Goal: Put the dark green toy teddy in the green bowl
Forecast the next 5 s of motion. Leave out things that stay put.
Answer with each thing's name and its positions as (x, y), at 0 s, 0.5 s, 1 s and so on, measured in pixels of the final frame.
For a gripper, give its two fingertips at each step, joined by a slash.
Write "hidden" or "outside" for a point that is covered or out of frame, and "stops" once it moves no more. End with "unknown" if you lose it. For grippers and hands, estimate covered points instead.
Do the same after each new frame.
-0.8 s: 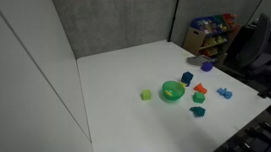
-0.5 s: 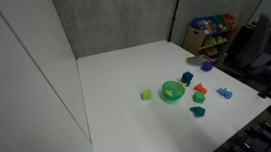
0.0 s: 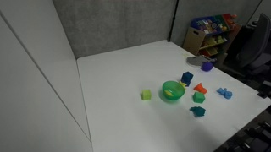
dark green toy teddy: (198, 111) (198, 111) (198, 111) (198, 111) (198, 111) (198, 111) (198, 111) (198, 110) (196, 101) (190, 85) (184, 81)
gripper: outside/(264, 92) (238, 75)/(226, 83) (217, 84)/(206, 91) (209, 90)/(200, 98) (207, 90)/(198, 98) (206, 99)/(197, 107) (205, 106)/(197, 114) (203, 110)/(197, 116) (199, 100)/(194, 104) (192, 84)/(189, 86) (190, 74)/(183, 79)

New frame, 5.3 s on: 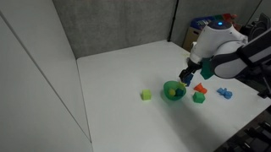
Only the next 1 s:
gripper: (193, 73)/(183, 80) (200, 71)/(189, 77) (215, 69)/(203, 74)

